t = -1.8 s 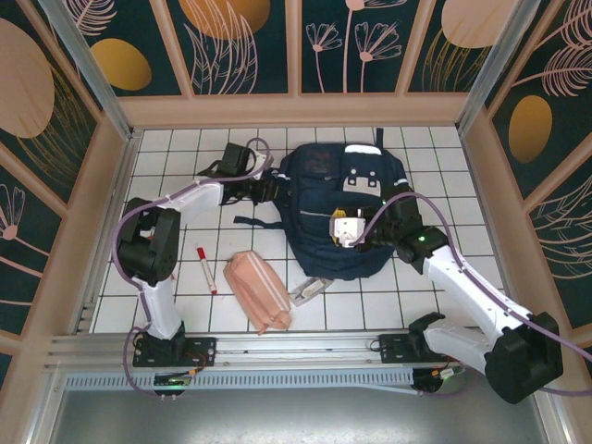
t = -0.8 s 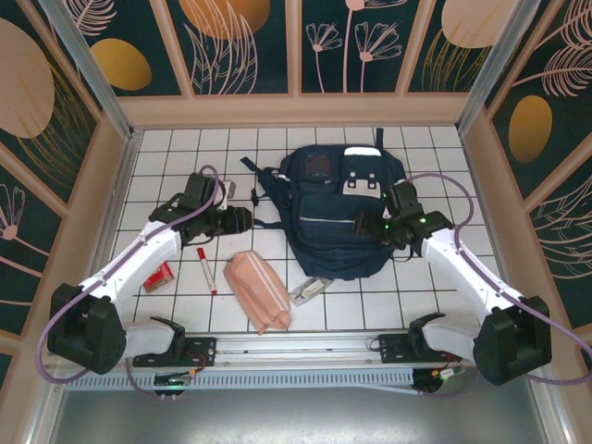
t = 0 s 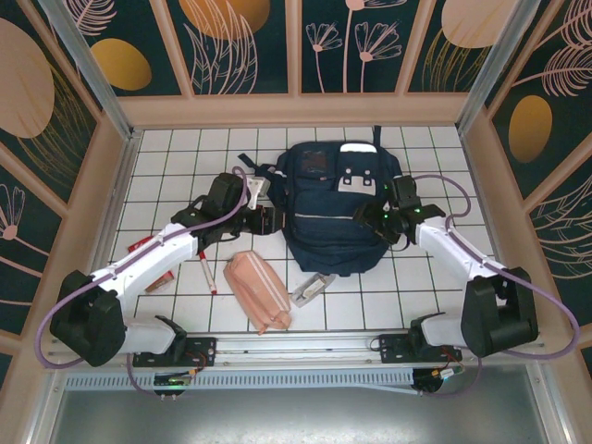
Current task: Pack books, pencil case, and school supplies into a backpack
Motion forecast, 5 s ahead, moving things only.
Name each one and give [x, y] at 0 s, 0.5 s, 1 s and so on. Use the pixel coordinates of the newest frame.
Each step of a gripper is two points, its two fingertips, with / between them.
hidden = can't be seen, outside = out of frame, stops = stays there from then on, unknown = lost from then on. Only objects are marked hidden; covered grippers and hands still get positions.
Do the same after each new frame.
navy blue backpack: [336, 205] [334, 201] [332, 198] [331, 197] stops
small red book: [154, 265] [154, 265] [154, 265] [154, 265] [154, 265] [154, 265] [172, 257] [191, 249] [198, 246] [201, 245] [204, 239]
white marker with red cap: [206, 270] [206, 270] [206, 270] [206, 270] [206, 270] [206, 270] [212, 270] [218, 269] [219, 269] [221, 269] [223, 265]
left gripper: [284, 216]/[284, 224] [289, 219]/[286, 227] [290, 221]/[287, 229] [276, 219]/[274, 227] [238, 218]/[237, 225] [190, 222]/[186, 228] [196, 222]/[195, 228] [202, 222]/[204, 228] [188, 221]/[191, 227] [190, 232]/[192, 238] [194, 233]/[196, 239]
right gripper: [354, 218]/[357, 212] [361, 207]/[364, 201] [364, 197]/[367, 191] [362, 203]/[366, 196] [352, 220]/[354, 212] [327, 216]/[329, 206] [292, 220]/[293, 209] [257, 223]/[258, 212] [221, 225]/[222, 212] [207, 225]/[208, 212] [207, 232]/[206, 218]

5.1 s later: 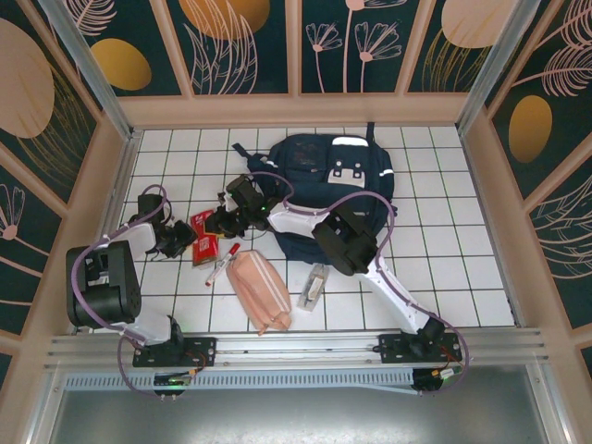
navy blue backpack: [328, 195] [328, 195] [328, 195] [328, 195] [328, 195] [329, 191] [332, 191] [335, 196] [338, 201] stops
small red book: [204, 238] [203, 238] [235, 230] [318, 210] [401, 191] [410, 197] [403, 205] hidden hidden hidden hidden
left gripper: [194, 232]/[196, 239] [195, 232]/[197, 239] [214, 232]/[214, 238] [259, 231]/[257, 237] [305, 230]/[300, 235] [322, 215]/[317, 220] [329, 199]/[324, 204] [333, 186]/[329, 193] [338, 174]/[333, 182] [342, 166]/[337, 174] [344, 162]/[339, 169]
right gripper: [207, 234]/[206, 220] [207, 233]/[206, 222] [239, 227]/[239, 217] [322, 211]/[323, 202] [405, 195]/[407, 187] [415, 200]/[417, 193] [399, 204]/[402, 196] [372, 197]/[375, 189] [349, 192]/[352, 184] [341, 196]/[344, 188] [335, 197]/[339, 189]

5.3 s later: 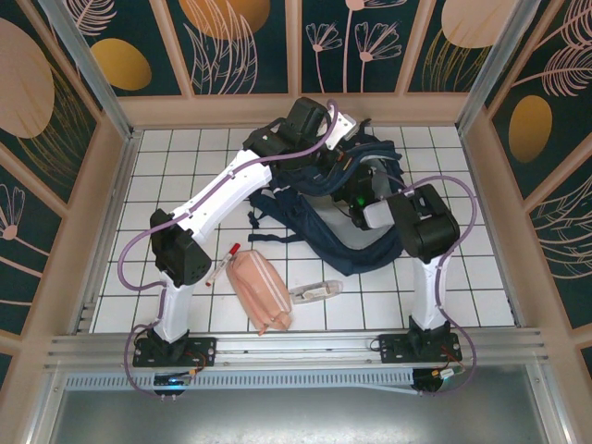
pink pencil case: [259, 290] [259, 290] [259, 290] [259, 290] [259, 290] [261, 290] [272, 282] [321, 242] [371, 201] [416, 171] [442, 183]
left gripper: [344, 162]/[339, 169] [338, 163]/[333, 170] [326, 166]/[323, 177] [315, 170]/[312, 183] [303, 173]/[302, 190] [269, 230]/[266, 247] [247, 271]/[242, 288] [275, 253]/[270, 268] [302, 235]/[299, 248] [330, 224]/[325, 235] [356, 241]/[348, 247]
right gripper: [333, 196]/[337, 188] [339, 199]/[341, 182] [328, 218]/[330, 201] [317, 237]/[319, 220] [306, 256]/[307, 239] [286, 266]/[279, 250] [280, 267]/[268, 253] [332, 232]/[325, 219] [384, 197]/[381, 185] [431, 172]/[431, 161] [452, 186]/[453, 175]

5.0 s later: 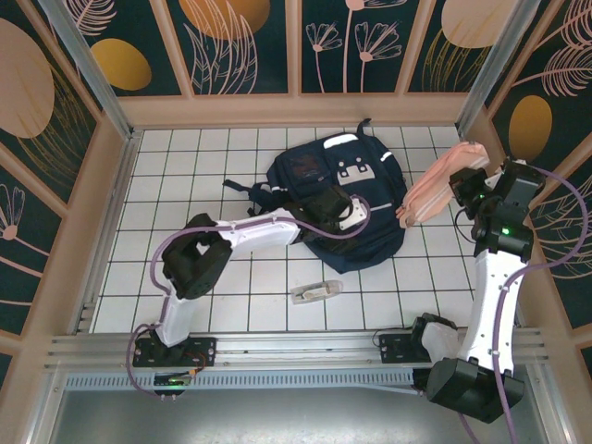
navy blue backpack: [338, 199] [338, 192] [346, 206] [350, 215] [351, 216] [353, 214] [355, 212] [355, 211] [354, 211] [354, 211] [345, 206]
pink pencil case: [442, 183] [423, 209] [378, 219] [364, 208] [356, 212] [352, 203] [348, 194] hidden hidden hidden hidden
left gripper: [356, 241]/[348, 247] [357, 216]/[352, 222] [360, 179]/[354, 185] [363, 179]/[357, 186] [364, 178]/[358, 185] [358, 178]/[353, 186] [352, 178]/[348, 187] [350, 179]/[344, 190] [348, 180]/[340, 193] [336, 191]/[329, 203] [320, 203]/[315, 213]
right gripper: [452, 186]/[453, 175] [435, 206]/[436, 196] [397, 220]/[397, 209] [379, 216]/[380, 203] [370, 219]/[371, 206] [366, 211]/[368, 196] [363, 203]/[365, 186] [389, 214]/[390, 199] [415, 224]/[414, 212] [416, 238]/[414, 226] [405, 216]/[404, 206]

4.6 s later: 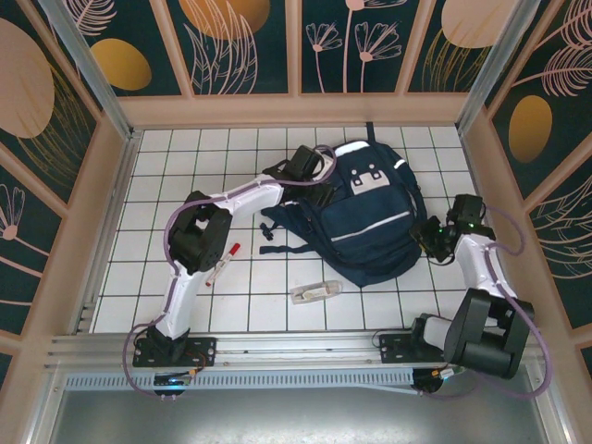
navy blue backpack: [354, 211] [343, 205] [331, 199] [330, 199] [329, 199] [326, 195] [323, 191] [321, 188] [321, 188] [320, 185] [320, 183]
left gripper: [333, 193]/[327, 205] [317, 206]/[312, 215] [302, 218]/[297, 224] [292, 221]/[286, 226] [283, 224]/[276, 228] [285, 219]/[278, 224] [290, 212]/[283, 218] [293, 206]/[287, 213] [294, 205]/[288, 212] [284, 187]/[280, 194] [274, 169]/[272, 176]
right gripper: [415, 241]/[413, 228] [403, 210]/[402, 201] [390, 180]/[392, 173] [382, 199]/[385, 191] [374, 217]/[377, 210] [358, 221]/[360, 212] [339, 220]/[342, 210] [321, 220]/[323, 210] [306, 220]/[304, 212] [313, 221]/[312, 213] [320, 222]/[320, 214]

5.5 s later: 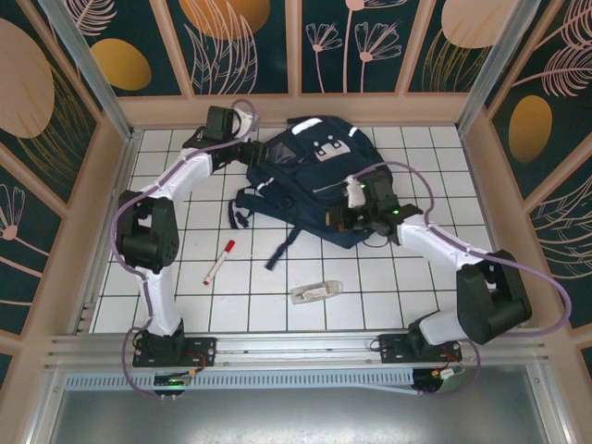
navy blue backpack: [319, 180] [315, 181] [312, 181] [311, 181] [310, 179] [308, 178] [306, 179] [303, 179] [310, 179] [320, 179] [326, 179]
left gripper: [265, 151]/[264, 158] [271, 183]/[271, 192] [279, 189]/[281, 199] [273, 184]/[275, 192] [265, 172]/[266, 179] [258, 164]/[258, 172] [259, 177]/[260, 184] [260, 189]/[261, 196] [270, 193]/[271, 201] [282, 196]/[283, 204] [290, 197]/[290, 206]
right gripper: [327, 223]/[327, 216] [295, 228]/[295, 221] [285, 229]/[285, 221] [289, 228]/[289, 221] [294, 225]/[294, 217] [298, 222]/[298, 215] [296, 225]/[296, 217] [294, 227]/[294, 220] [301, 228]/[301, 221] [311, 229]/[311, 222] [317, 229]/[317, 222]

